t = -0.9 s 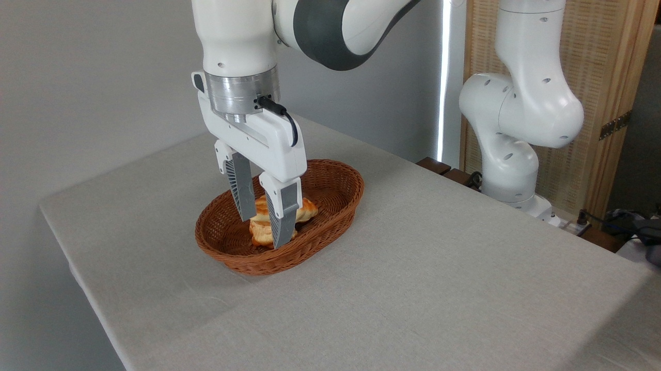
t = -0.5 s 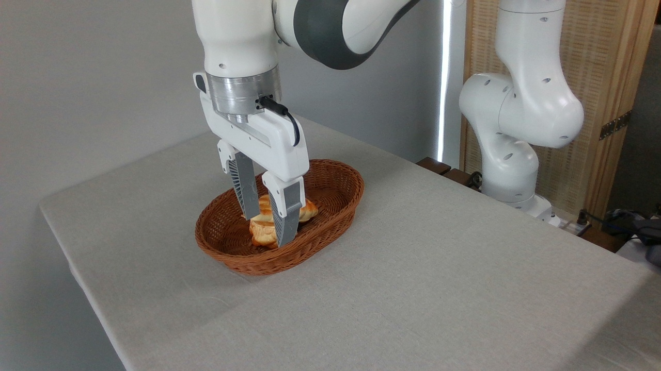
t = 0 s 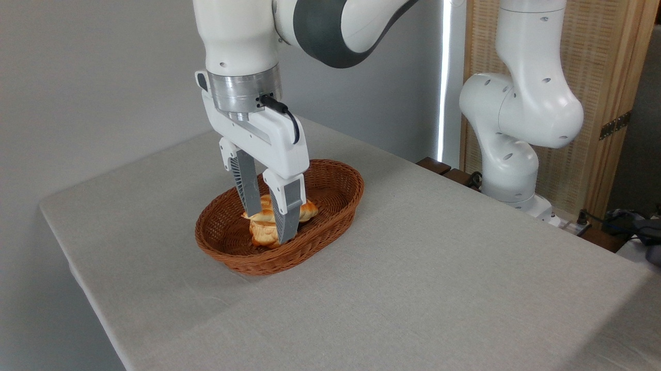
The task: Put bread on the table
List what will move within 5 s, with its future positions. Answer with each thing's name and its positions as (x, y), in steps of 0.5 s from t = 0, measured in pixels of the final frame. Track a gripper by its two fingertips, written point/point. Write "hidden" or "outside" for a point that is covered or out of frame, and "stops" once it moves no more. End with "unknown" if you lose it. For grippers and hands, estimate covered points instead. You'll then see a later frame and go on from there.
long braided bread loaf: (281, 210) (281, 210) (281, 210) (281, 210) (281, 209) (280, 209) (279, 209) (279, 208) (279, 213) (284, 222) (307, 247)
robot gripper: (252, 215)/(285, 242) (246, 204)/(275, 229) (244, 200)/(272, 223) (246, 202)/(273, 223) (249, 203)/(275, 222) (252, 206)/(275, 224) (254, 206)/(273, 222) (255, 206)/(271, 218) (253, 208)/(272, 223) (256, 214)/(277, 232) (278, 239)/(299, 258)

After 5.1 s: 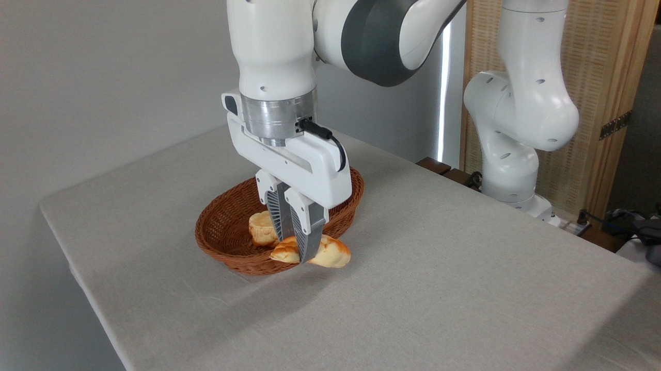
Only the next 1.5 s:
long braided bread loaf: (312, 251) (309, 281) (303, 325) (303, 325)
robot gripper: (283, 244)/(304, 263) (281, 246)/(313, 270) (269, 237)/(306, 266) (255, 224)/(289, 254)

